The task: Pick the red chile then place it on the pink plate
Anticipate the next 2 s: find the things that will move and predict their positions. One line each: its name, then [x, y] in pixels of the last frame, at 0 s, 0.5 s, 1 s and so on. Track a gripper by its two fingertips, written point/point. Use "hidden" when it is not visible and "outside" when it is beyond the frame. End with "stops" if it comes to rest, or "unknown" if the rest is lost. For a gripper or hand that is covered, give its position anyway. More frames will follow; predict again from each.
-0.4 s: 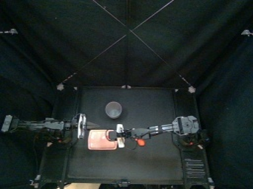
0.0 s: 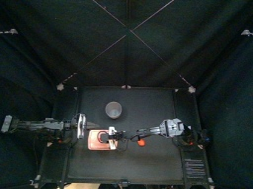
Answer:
red chile pepper: [99, 137] [106, 142] stops
robot's right gripper: [102, 145]/[102, 139] [105, 142]/[105, 135] [119, 132]/[120, 125] [138, 128]/[139, 120] [151, 127]/[151, 119]

